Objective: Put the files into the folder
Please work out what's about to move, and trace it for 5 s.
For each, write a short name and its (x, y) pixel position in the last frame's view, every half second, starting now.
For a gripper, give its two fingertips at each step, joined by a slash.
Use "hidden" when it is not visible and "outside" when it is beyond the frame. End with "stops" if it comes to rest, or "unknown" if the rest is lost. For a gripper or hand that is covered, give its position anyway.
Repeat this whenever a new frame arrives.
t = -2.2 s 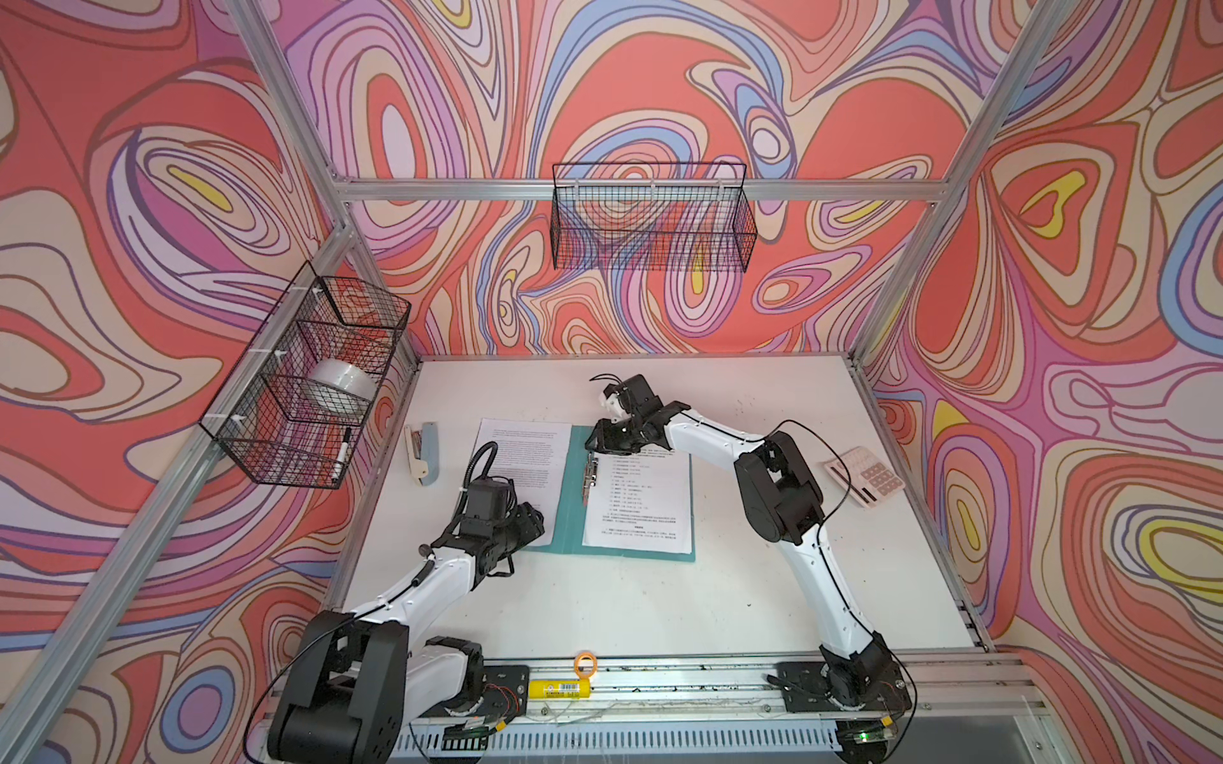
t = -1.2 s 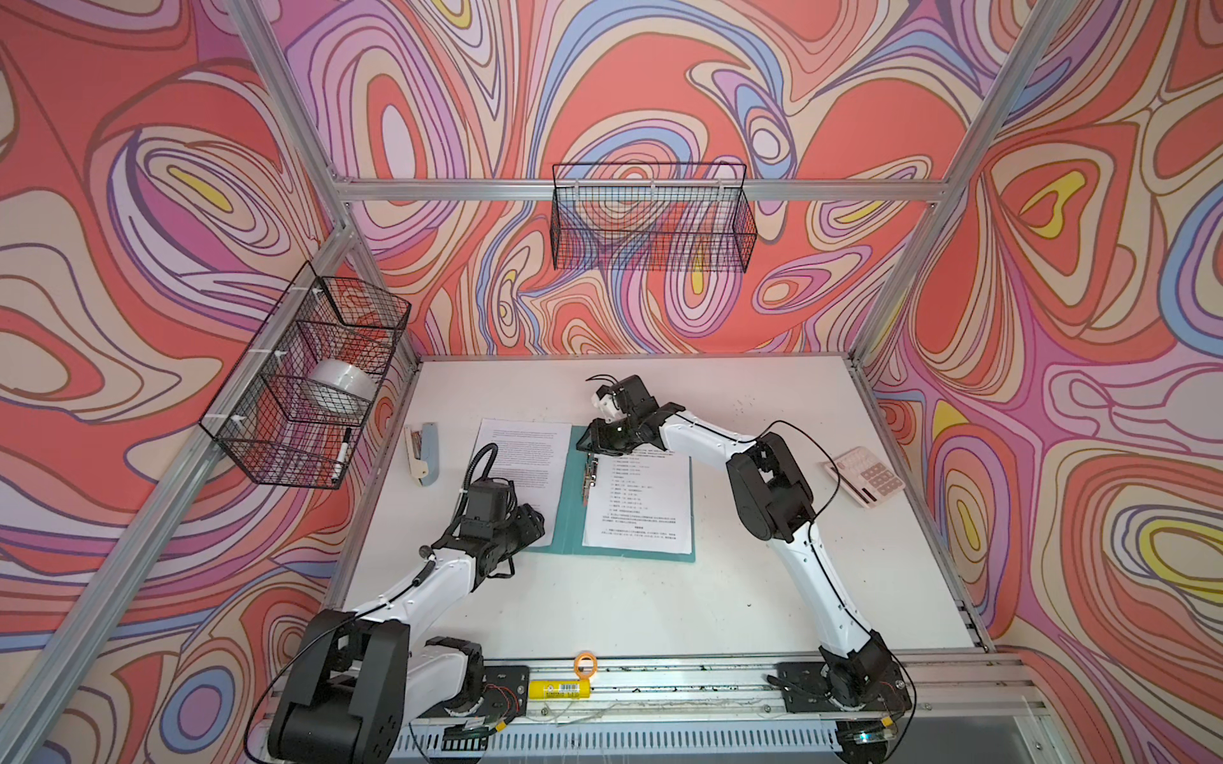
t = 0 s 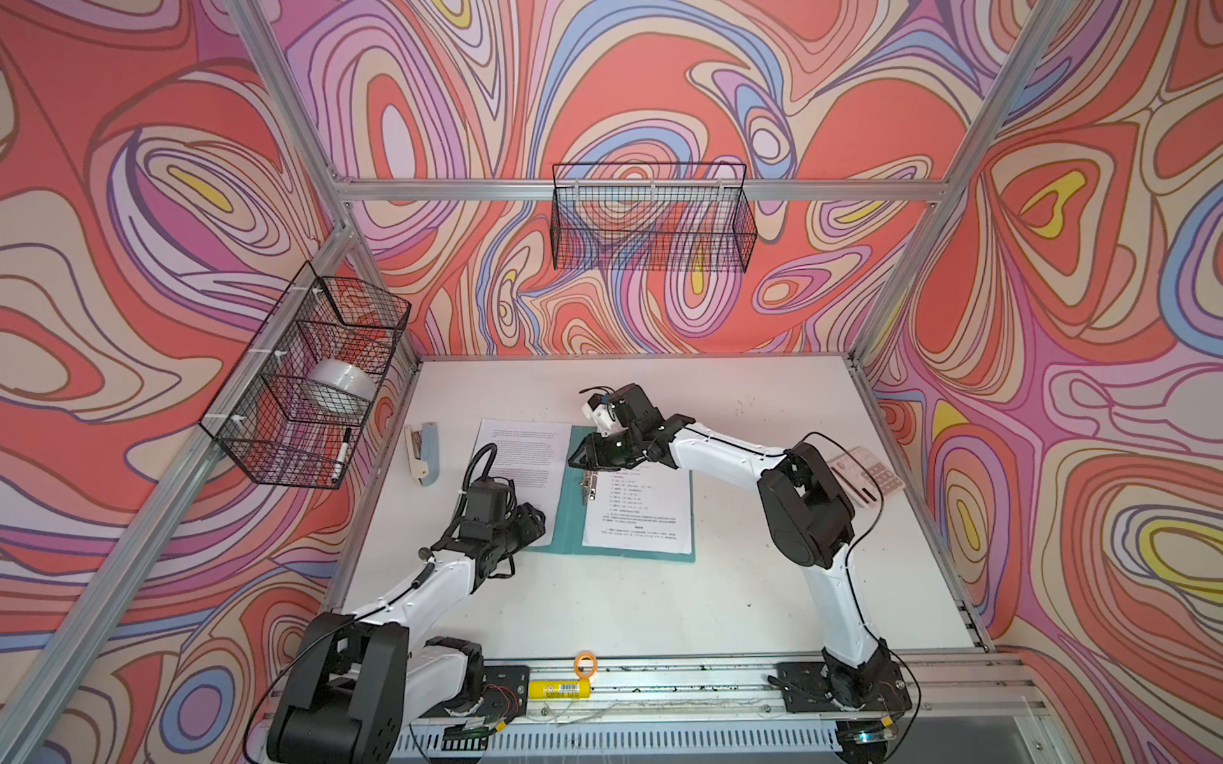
robot's right gripper: (570, 462)/(580, 462) (581, 445)/(591, 447) (591, 468)/(598, 473) (585, 471)/(589, 476) (582, 474)/(586, 480) (580, 479)/(585, 485) (579, 481)/(583, 486) (579, 482)/(581, 485) (579, 483)/(580, 484) (580, 487)/(580, 487) (581, 494)/(581, 494)

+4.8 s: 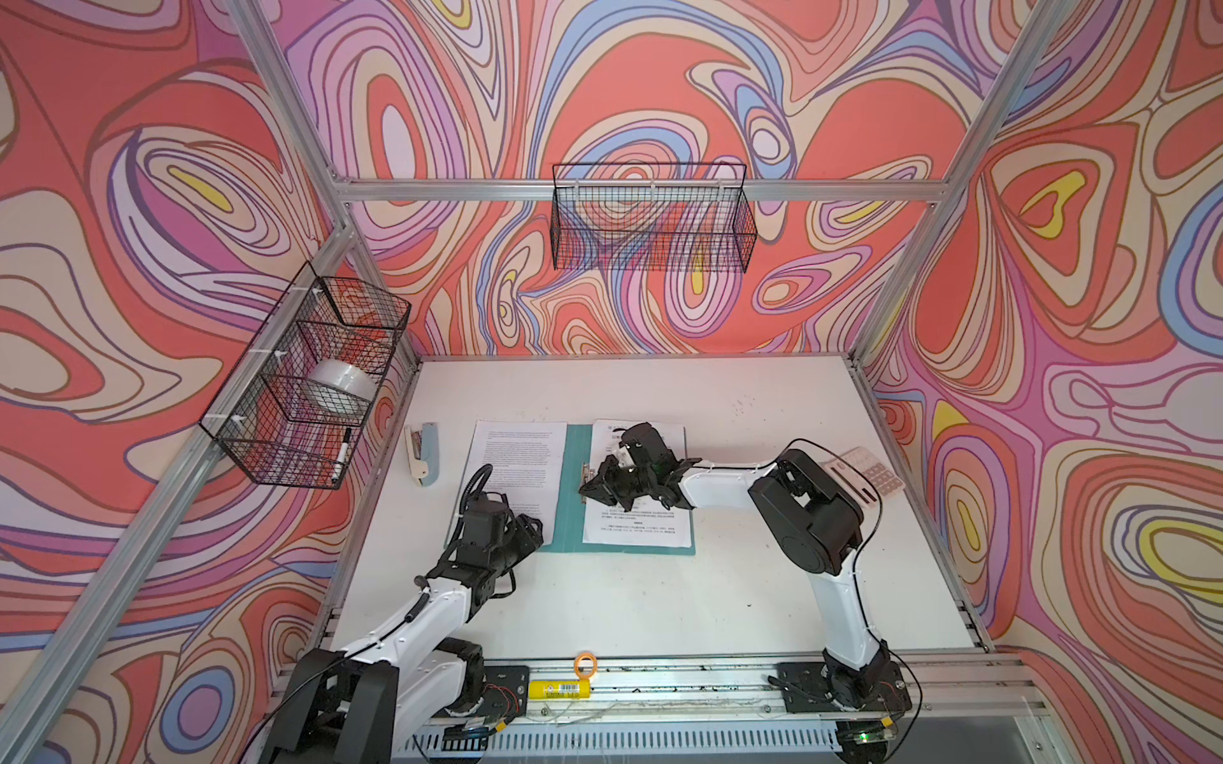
teal folder: (575, 489) (577, 489) (577, 489) (577, 488) (577, 486) (575, 484) (575, 483) (581, 488) (609, 495) (644, 491) (644, 491)
white sheet with dense text: (510, 483) (512, 483) (512, 482) (512, 481) (512, 480) (510, 479) (510, 479) (517, 483) (545, 489) (579, 489) (579, 489)
white sheet with bold heading: (638, 485) (638, 485) (638, 485) (638, 485) (638, 483) (638, 481) (638, 481) (644, 486) (672, 492) (709, 485) (709, 485)
robot's left gripper: (520, 539)/(539, 525) (520, 537)/(539, 523) (520, 537)/(539, 523) (521, 536)/(540, 521) (522, 534)/(540, 519) (524, 529)/(542, 515) (524, 528)/(543, 515) (520, 534)/(549, 515) (510, 523)/(547, 499) stops
robot's right gripper: (581, 491)/(581, 491) (583, 497)/(583, 497) (584, 499)/(584, 499) (587, 500)/(587, 500) (587, 500)/(587, 500) (584, 497)/(584, 497) (583, 497)/(583, 497) (584, 498)/(584, 498) (618, 511)/(618, 511) (654, 502)/(660, 505) (660, 476)/(667, 484)

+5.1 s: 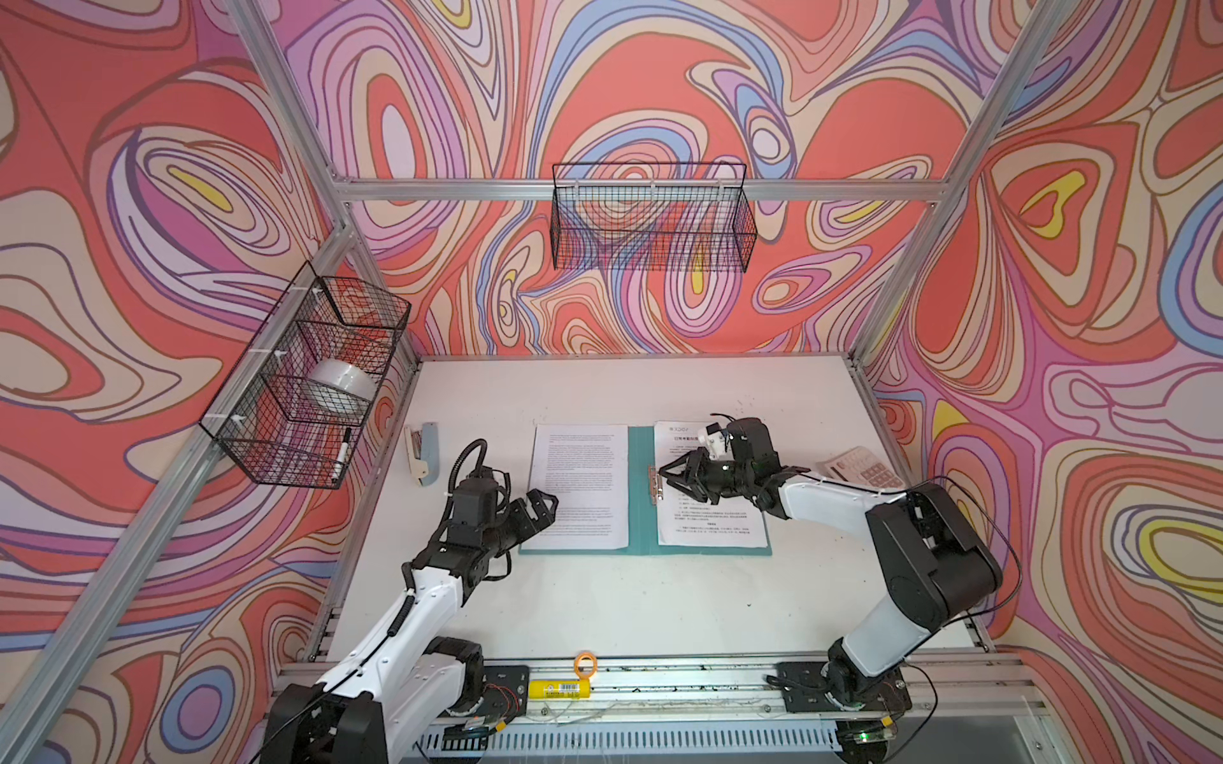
white sheet with bold heading: (709, 485) (709, 485) (708, 485) (702, 482) (699, 475) (702, 467) (697, 472) (683, 477) (678, 490) (682, 511) (678, 516)
robot's left gripper: (519, 524)/(554, 501) (507, 533)/(543, 510) (503, 540)/(538, 516) (506, 535)/(539, 512) (519, 519)/(541, 497) (541, 514)/(551, 496) (549, 503)/(554, 493) (546, 485)/(546, 485) (560, 475)/(560, 475) (544, 485)/(544, 485) (540, 490)/(560, 484)
robot's right gripper: (659, 471)/(666, 480) (656, 464)/(676, 470) (650, 484)/(670, 488) (652, 480)/(662, 483) (650, 477)/(658, 480) (652, 471)/(660, 474) (648, 476)/(657, 479) (653, 480)/(666, 486) (706, 473)/(724, 482) (728, 489)/(751, 501) (717, 494)/(738, 505)

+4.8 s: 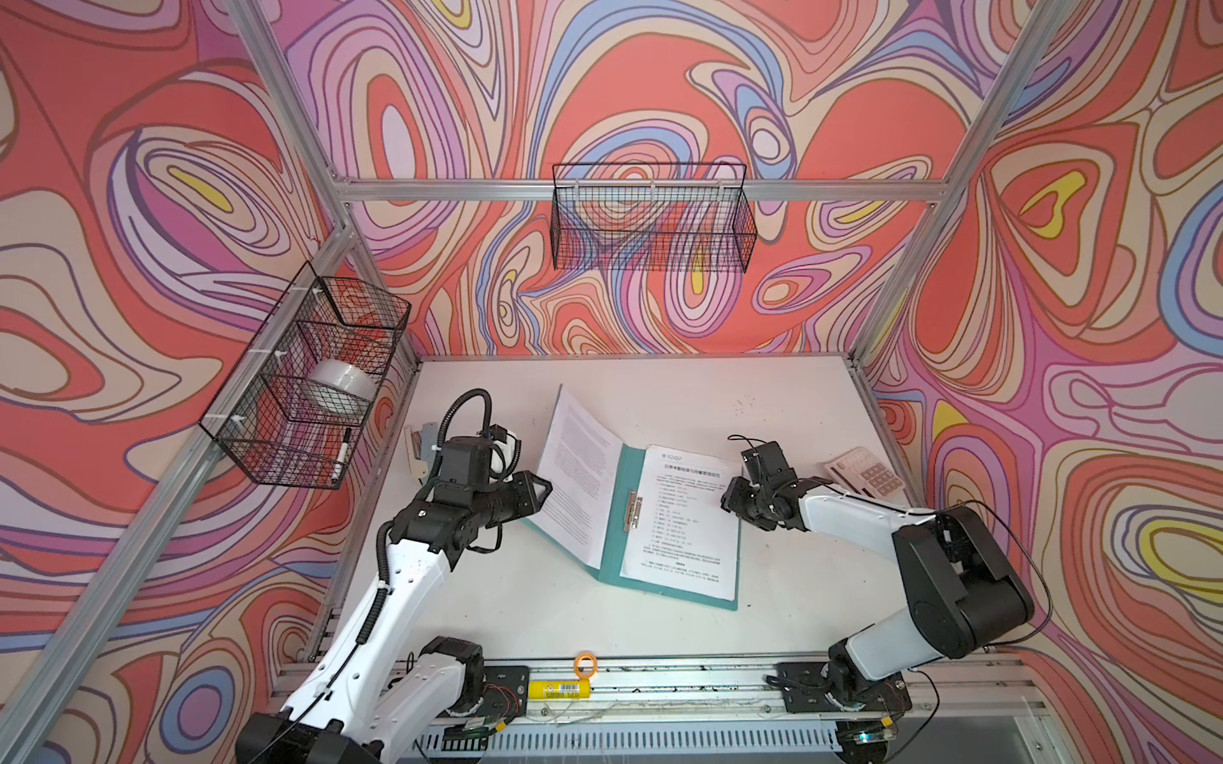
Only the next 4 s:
white sheet with bold heading: (684, 521) (672, 511) (653, 496) hidden hidden hidden hidden hidden hidden
robot's left gripper: (540, 490)/(551, 487) (555, 485)/(574, 479) (593, 484)/(611, 481) (621, 483)/(650, 480) (614, 469)/(651, 468) (528, 466)/(577, 471) (443, 489)/(490, 479) (454, 471)/(500, 463) (456, 467)/(502, 460)
robot's right gripper: (723, 499)/(745, 510) (707, 485)/(726, 496) (688, 465)/(705, 476) (672, 452)/(688, 463) (681, 443)/(698, 453) (709, 411)/(749, 423) (737, 441)/(784, 447) (770, 445)/(816, 450) (783, 441)/(828, 449)

